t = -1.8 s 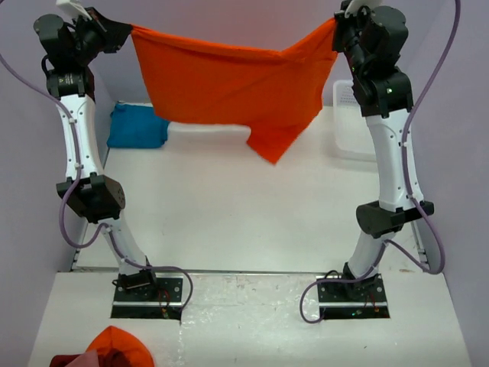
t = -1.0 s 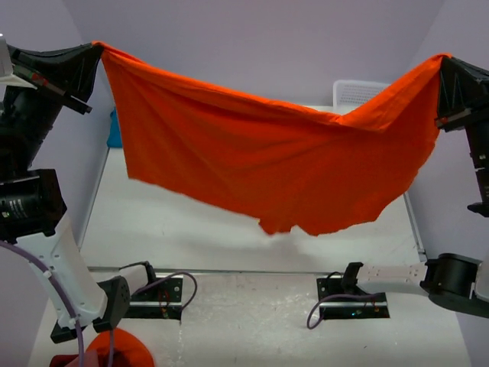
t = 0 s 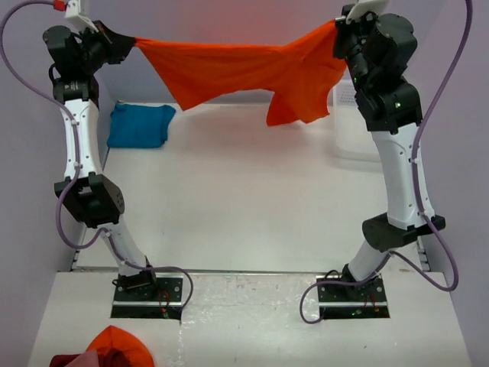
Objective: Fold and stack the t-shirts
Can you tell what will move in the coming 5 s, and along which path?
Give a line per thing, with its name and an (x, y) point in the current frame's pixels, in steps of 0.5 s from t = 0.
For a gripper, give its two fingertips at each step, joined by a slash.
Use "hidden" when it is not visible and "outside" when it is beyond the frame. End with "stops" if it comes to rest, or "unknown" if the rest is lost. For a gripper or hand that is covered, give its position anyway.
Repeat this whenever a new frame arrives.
orange t-shirt: (249, 72) (249, 137) (247, 183) (244, 192) (243, 190) stops
robot's left gripper: (135, 39)/(135, 39) (169, 151)/(169, 151) (166, 193)/(166, 193) (160, 200)/(160, 200) (154, 202)/(154, 202) (150, 203)/(150, 203) (151, 204)/(151, 204) (153, 203)/(153, 203) (154, 204)/(154, 204) (155, 202)/(155, 202) (151, 205)/(159, 198)
robot's right gripper: (341, 20)/(341, 20) (314, 175)/(314, 175) (312, 228)/(312, 228) (314, 231)/(314, 231) (318, 212)/(318, 212) (318, 207)/(318, 207) (318, 206)/(318, 206) (316, 200)/(316, 200) (317, 197)/(317, 197) stops

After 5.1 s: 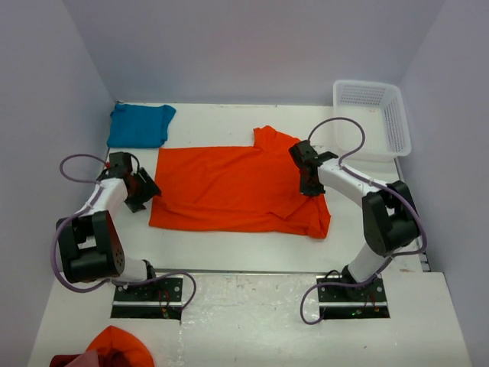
robot's left gripper: (145, 207)/(160, 195) (153, 189)/(166, 181) (173, 194)/(173, 194) (175, 202)/(175, 202) (175, 202)/(175, 202) (174, 201)/(174, 201) (172, 201)/(172, 201) (170, 199)/(170, 199) (160, 204)/(160, 204) (152, 202)/(155, 200) (156, 203)/(159, 200)
robot's right gripper: (312, 195)/(312, 195) (303, 179)/(316, 179) (296, 193)/(309, 193) (279, 208)/(290, 208) (281, 213)/(288, 214) (281, 208)/(281, 208) (274, 187)/(274, 187) (279, 188)/(290, 188) (293, 185)/(306, 186) (294, 188)/(307, 189) (293, 191)/(306, 191)

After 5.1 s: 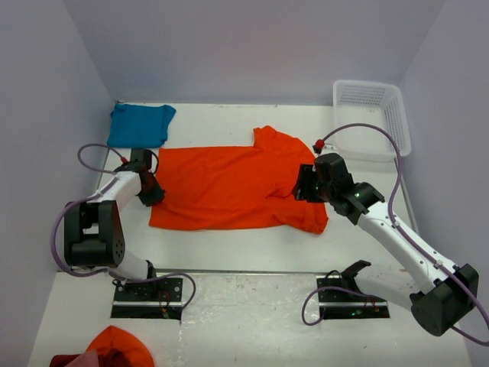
robot's left gripper: (157, 203)/(160, 201) (156, 199)/(156, 199) (148, 199)/(149, 198) (141, 188)/(151, 181) (169, 201)/(169, 201) (172, 201)/(172, 201) (170, 199)/(170, 199) (169, 198)/(169, 198) (166, 196)/(166, 196) (163, 190)/(164, 189) (164, 187)/(165, 186)
robot's right gripper: (293, 191)/(306, 191) (293, 191)/(306, 191) (293, 194)/(306, 195) (298, 211)/(312, 216) (303, 220)/(316, 227) (307, 228)/(310, 231) (319, 232)/(319, 232) (323, 236)/(323, 236) (316, 218)/(329, 225) (280, 195)/(293, 196) (272, 199)/(272, 199)

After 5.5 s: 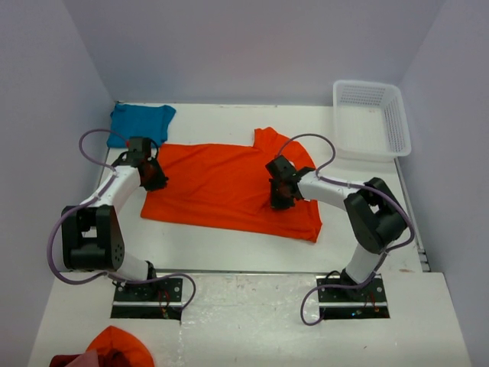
robot's left gripper: (164, 186)/(165, 186) (165, 186)/(165, 185) (170, 185)/(171, 185) (176, 190)/(176, 190) (177, 190)/(177, 190) (177, 188)/(177, 188) (177, 160)/(179, 159) (186, 172)/(186, 172) (196, 193)/(196, 193) (203, 210)/(203, 210) (200, 216)/(200, 216)
robot's right gripper: (274, 209)/(274, 209) (268, 187)/(268, 187) (283, 199)/(288, 199) (295, 217)/(295, 217) (309, 225)/(309, 225) (302, 204)/(316, 208) (292, 157)/(303, 157) (284, 179)/(284, 179) (280, 195)/(280, 195) (272, 201)/(272, 201) (265, 205)/(265, 205)

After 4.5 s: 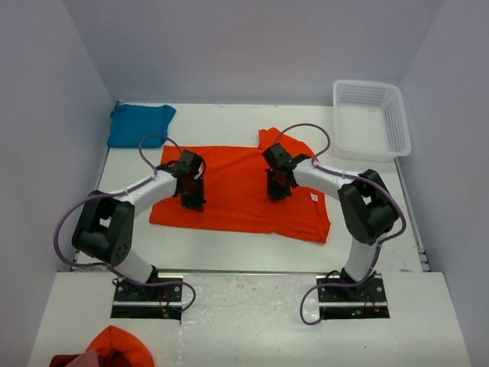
orange t-shirt: (244, 187) (239, 192) (234, 197) (230, 203) (232, 211) (233, 216) stops
robot's left gripper: (203, 210)/(203, 210) (200, 216)/(200, 216) (190, 225)/(190, 225) (181, 237)/(181, 237) (173, 238)/(173, 238) (188, 183)/(188, 183) (207, 178)/(207, 178) (211, 177)/(211, 177) (210, 174)/(210, 174) (209, 181)/(209, 181) (209, 187)/(209, 187)
robot's right gripper: (272, 201)/(272, 201) (265, 205)/(265, 205) (259, 208)/(259, 208) (256, 222)/(256, 222) (265, 236)/(265, 236) (277, 148)/(294, 149) (291, 149)/(305, 149) (283, 162)/(296, 164) (282, 168)/(294, 171) (284, 173)/(286, 174) (285, 174)/(285, 174)

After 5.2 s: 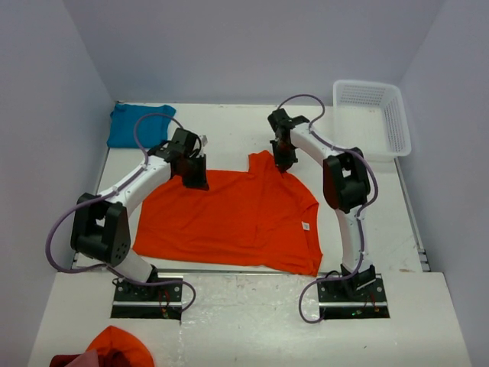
robot's left gripper: (209, 188)/(209, 188) (207, 193)/(207, 193) (208, 193)/(208, 193) (207, 195)/(207, 195) (207, 196)/(207, 196) (206, 195)/(206, 195) (204, 184)/(204, 184) (177, 167)/(177, 167) (171, 169)/(171, 169) stops
robot's right gripper: (282, 172)/(282, 172) (277, 189)/(277, 189) (271, 219)/(280, 216) (289, 194)/(294, 194) (283, 203)/(287, 205) (289, 200)/(293, 202) (290, 201)/(294, 203) (289, 197)/(292, 199) stops

